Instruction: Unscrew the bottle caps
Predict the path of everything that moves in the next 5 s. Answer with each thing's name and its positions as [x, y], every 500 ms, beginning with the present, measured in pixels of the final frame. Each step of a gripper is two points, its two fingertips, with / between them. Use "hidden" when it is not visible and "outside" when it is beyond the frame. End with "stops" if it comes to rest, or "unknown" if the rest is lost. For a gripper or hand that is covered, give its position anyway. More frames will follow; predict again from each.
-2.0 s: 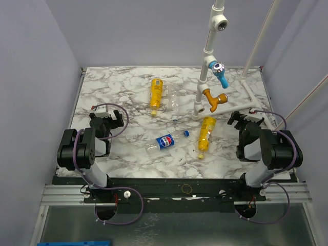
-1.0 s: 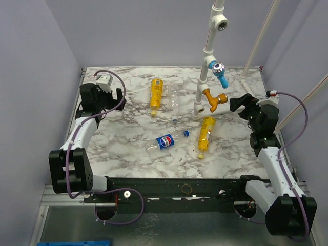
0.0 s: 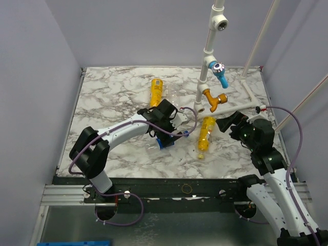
clear Pepsi bottle with blue cap: [166, 141] [167, 141] [166, 133] [157, 126] [145, 122] [142, 127] [148, 124] [149, 121] [150, 117] [151, 115] [155, 112]
robot's left gripper: [163, 131]/[171, 145] [162, 139]/[169, 153] [165, 142]/[167, 146] [156, 127]/[159, 133] [146, 122]/[150, 128] [143, 126]/[147, 132] [148, 115]/[161, 132] [154, 116]/[160, 123] [153, 111]/[159, 118] [153, 109]/[159, 115] [164, 108]/[169, 116]
robot's right gripper: [217, 120]/[230, 127] [215, 123]/[228, 130] [213, 124]/[224, 128] [189, 132]/[200, 131] [161, 120]/[175, 114] [152, 105]/[159, 102] [151, 101]/[155, 99] [149, 97]/[157, 94] [150, 92]/[158, 90] [151, 91]/[156, 90] [155, 88]/[159, 85]

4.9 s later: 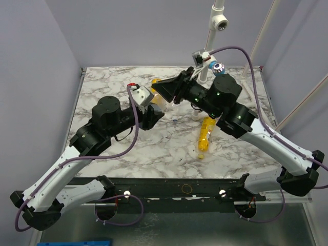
clear Pepsi bottle with blue cap: [154, 112] [158, 113] [160, 111] [157, 107] [159, 110] [161, 111] [162, 109] [161, 105] [161, 105] [164, 122] [164, 112]
robot's left gripper: [159, 107]/[165, 113] [175, 121]/[176, 130] [167, 105]/[172, 113] [161, 98]/[168, 105] [163, 99]/[169, 107] [178, 125]/[178, 135] [177, 110]/[180, 119] [168, 98]/[174, 106] [168, 97]/[174, 105] [181, 120]/[180, 130] [179, 109]/[181, 119]
robot's right gripper: [152, 86]/[156, 84] [163, 102]/[165, 95] [155, 85]/[167, 78] [159, 82]/[166, 79] [158, 83]/[163, 81] [169, 109]/[169, 102] [163, 86]/[177, 73] [162, 82]/[172, 77] [163, 81]/[167, 79] [168, 106]/[168, 98] [162, 92]/[174, 77]

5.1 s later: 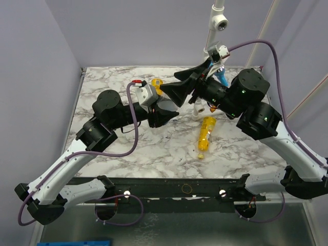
clear Pepsi bottle with blue cap: [163, 109] [161, 103] [161, 102] [162, 109] [165, 126] [163, 109] [161, 103] [163, 107] [165, 116] [166, 119] [165, 112]
robot's left gripper: [175, 103]/[179, 112] [168, 94]/[174, 102] [169, 94]/[174, 101] [173, 101]/[178, 110] [181, 128]/[180, 139] [174, 102]/[178, 111] [170, 95]/[175, 103] [176, 103]/[179, 113] [181, 138]/[177, 148] [177, 104]/[181, 113] [170, 94]/[175, 102]
robot's right gripper: [160, 86]/[173, 75] [162, 83]/[168, 79] [161, 82]/[167, 78] [163, 89]/[166, 84] [166, 117]/[165, 106] [165, 79]/[178, 70] [162, 79]/[167, 76] [162, 89]/[165, 83] [167, 129]/[163, 119] [167, 72]/[181, 57] [158, 74]/[170, 68]

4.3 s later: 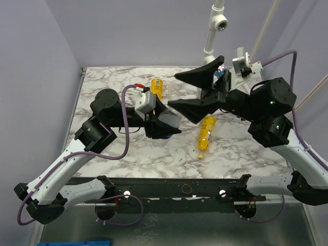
clear Pepsi bottle with blue cap: [167, 122] [165, 115] [164, 108] [162, 101] [162, 101] [162, 101] [161, 100] [166, 126] [168, 118] [164, 100] [164, 100]
robot's left gripper: [182, 119]/[182, 129] [171, 96]/[176, 104] [169, 93]/[175, 101] [169, 93]/[175, 101] [169, 93]/[175, 101] [169, 94]/[175, 101] [170, 94]/[175, 102] [182, 126]/[180, 137] [183, 114]/[183, 125] [174, 91]/[179, 99] [174, 91]/[179, 99]
robot's right gripper: [168, 101]/[174, 76] [156, 73]/[171, 65] [158, 76]/[167, 73] [161, 73]/[171, 69] [162, 73]/[169, 70] [160, 72]/[166, 70] [159, 73]/[164, 70] [169, 117]/[167, 108] [167, 98]/[175, 73] [155, 74]/[166, 66] [159, 71]/[165, 67]

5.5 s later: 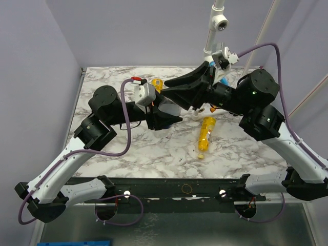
clear Pepsi bottle with blue cap: [167, 112] [168, 115] [169, 112] [167, 104] [167, 108] [168, 122] [168, 117] [168, 107] [167, 105] stops
robot's left gripper: [181, 107]/[183, 117] [183, 133]/[180, 143] [181, 104]/[184, 113] [177, 98]/[182, 106] [177, 95]/[181, 104] [184, 112]/[184, 122] [184, 130]/[181, 140] [180, 102]/[183, 111] [177, 97]/[181, 106] [176, 95]/[183, 110] [179, 95]/[185, 107]
robot's right gripper: [161, 91]/[163, 84] [165, 123]/[163, 112] [160, 75]/[174, 61] [164, 73]/[169, 70] [162, 75]/[167, 72] [162, 102]/[163, 93] [165, 123]/[161, 97] [165, 75]/[178, 63] [162, 78]/[170, 72] stops

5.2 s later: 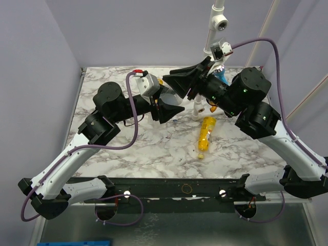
clear Pepsi bottle with blue cap: [167, 103] [163, 105] [163, 105] [163, 105] [163, 105] [163, 104] [166, 109] [164, 120] [163, 111] [162, 101] [162, 101]
robot's left gripper: [179, 93]/[185, 107] [180, 96]/[183, 102] [179, 94]/[183, 103] [179, 93]/[182, 102] [179, 93]/[182, 102] [178, 93]/[182, 101] [182, 98]/[184, 106] [183, 123]/[179, 133] [184, 102]/[185, 111] [177, 86]/[182, 95] [177, 87]/[182, 95]
robot's right gripper: [164, 77]/[169, 73] [162, 79]/[167, 74] [160, 78]/[170, 71] [162, 78]/[167, 74] [164, 76]/[172, 70] [165, 75]/[169, 72] [164, 83]/[168, 77] [170, 119]/[166, 109] [173, 93]/[179, 66] [161, 72]/[170, 65] [165, 72]/[170, 68]

